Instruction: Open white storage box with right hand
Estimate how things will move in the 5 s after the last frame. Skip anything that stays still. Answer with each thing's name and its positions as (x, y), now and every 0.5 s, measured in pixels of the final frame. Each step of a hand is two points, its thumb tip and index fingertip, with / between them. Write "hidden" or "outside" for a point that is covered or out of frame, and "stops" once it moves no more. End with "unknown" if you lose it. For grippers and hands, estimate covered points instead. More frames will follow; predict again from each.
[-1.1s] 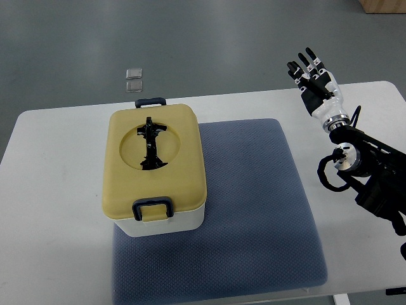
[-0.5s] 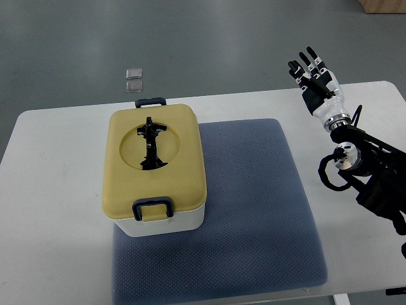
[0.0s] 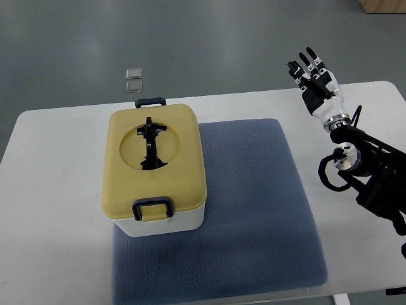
yellow box lid with black handle: (154, 160) (154, 160) (154, 160) (154, 160) (154, 160) (154, 160) (154, 160) (154, 160) (153, 159) (152, 148) (180, 105)
white and black five-fingered robot hand: (303, 80)/(290, 63) (295, 56)/(283, 46) (238, 55)/(236, 30) (198, 105)/(149, 64) (176, 138)/(113, 127) (172, 146)/(122, 147) (165, 146)/(132, 152) (159, 145)/(139, 152) (156, 142)/(137, 151) (152, 128)/(133, 137) (187, 83)/(167, 85)

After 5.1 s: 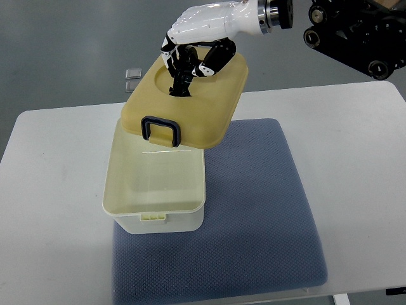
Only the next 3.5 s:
yellow box lid with black handle: (186, 96) (242, 96) (268, 124) (258, 147) (254, 159) stops
white and black five-fingered robot hand: (195, 73)/(174, 74) (255, 79)/(238, 78) (280, 110)/(264, 109) (266, 132)/(249, 130) (261, 149)/(246, 147) (256, 146)/(228, 113) (259, 109)/(250, 76) (273, 76)/(283, 64)

